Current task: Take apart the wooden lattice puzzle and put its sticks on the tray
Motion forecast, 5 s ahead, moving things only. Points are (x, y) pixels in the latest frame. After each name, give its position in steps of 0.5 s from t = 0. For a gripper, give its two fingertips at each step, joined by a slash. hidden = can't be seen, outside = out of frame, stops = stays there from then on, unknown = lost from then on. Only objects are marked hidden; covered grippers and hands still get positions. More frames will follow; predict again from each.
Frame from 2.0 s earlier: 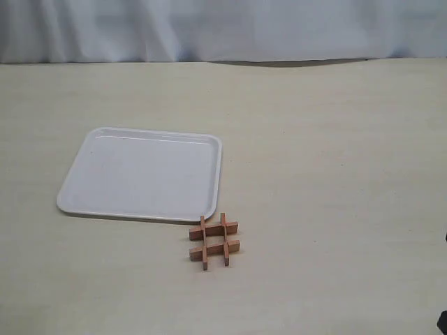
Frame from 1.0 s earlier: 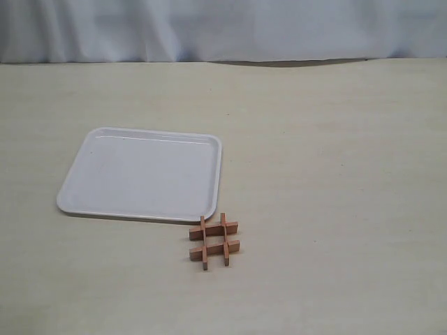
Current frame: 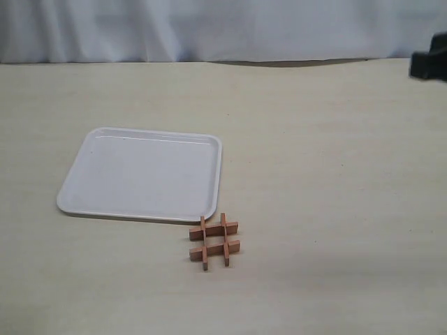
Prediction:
notched wooden stick: (225, 239) (225, 239) (225, 239) hidden (223, 228) (220, 227) (203, 165) (156, 151) (166, 168) (170, 175) (170, 175)
robot's right gripper: (433, 47)/(437, 47) (331, 184)/(334, 182) (235, 272)/(255, 252) (213, 270)/(236, 251) (222, 252)/(236, 242) (230, 242)/(234, 239) (216, 186)/(220, 183) (169, 169)/(172, 167) (181, 174)/(209, 152) (220, 255)/(245, 226) (216, 264)/(230, 249)

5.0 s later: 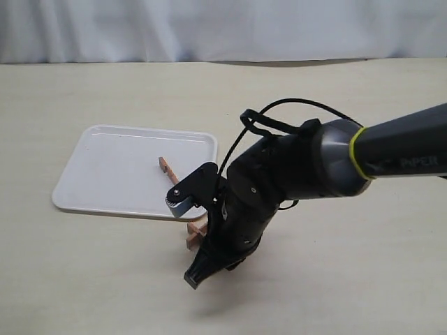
notched wooden stick: (205, 244) (184, 195) (151, 165) (102, 168) (103, 176) (104, 178) stops
robot's right gripper: (216, 264)/(230, 249) (218, 229)/(221, 225) (161, 193)/(165, 190) (108, 187)/(112, 185) (101, 187)/(121, 179) (127, 169)/(155, 147) (181, 181)/(201, 156) (231, 234)/(241, 203) (227, 245)/(236, 214) (236, 246)/(235, 214) (232, 237)/(230, 228)

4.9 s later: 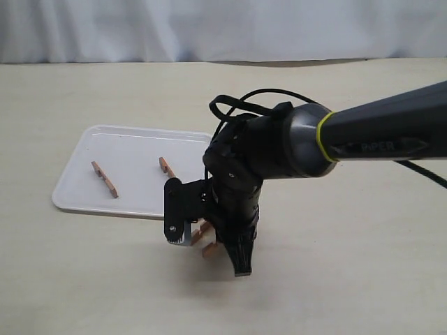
notched wooden stick: (170, 175) (170, 175) (175, 176) (179, 177) stops
notched wooden stick: (222, 239) (208, 230) (190, 211) (171, 191) (164, 184) stops
notched wooden stick: (207, 225) (205, 228) (205, 228) (205, 228) (205, 228) (205, 228) (206, 228) (209, 231) (216, 231) (221, 229) (221, 229)
robot's right gripper: (233, 242)/(230, 222) (237, 229)/(236, 225) (166, 148)/(168, 144) (182, 157)/(192, 148) (196, 159)/(219, 138) (185, 219)/(231, 185) (186, 239)/(233, 206) (182, 238)/(230, 209) (196, 238)/(225, 220) (220, 206)/(227, 201) (242, 227)/(231, 193)

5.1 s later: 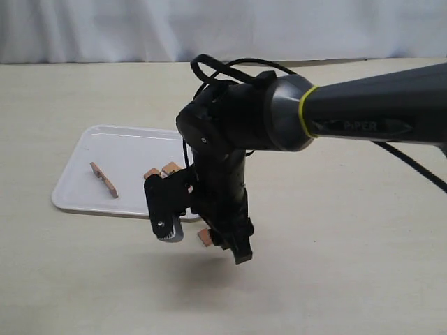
notched wooden stick: (221, 229) (223, 229) (224, 230) (224, 227) (219, 215) hidden hidden hidden (139, 167) stops
robot's right gripper: (229, 247)/(216, 212) (205, 263)/(192, 230) (213, 257)/(199, 229) (210, 252)/(202, 236) (185, 214)/(178, 196) (113, 159)/(109, 139) (124, 170)/(119, 141) (107, 173)/(117, 131) (256, 216)/(258, 213) (445, 135)/outside outside

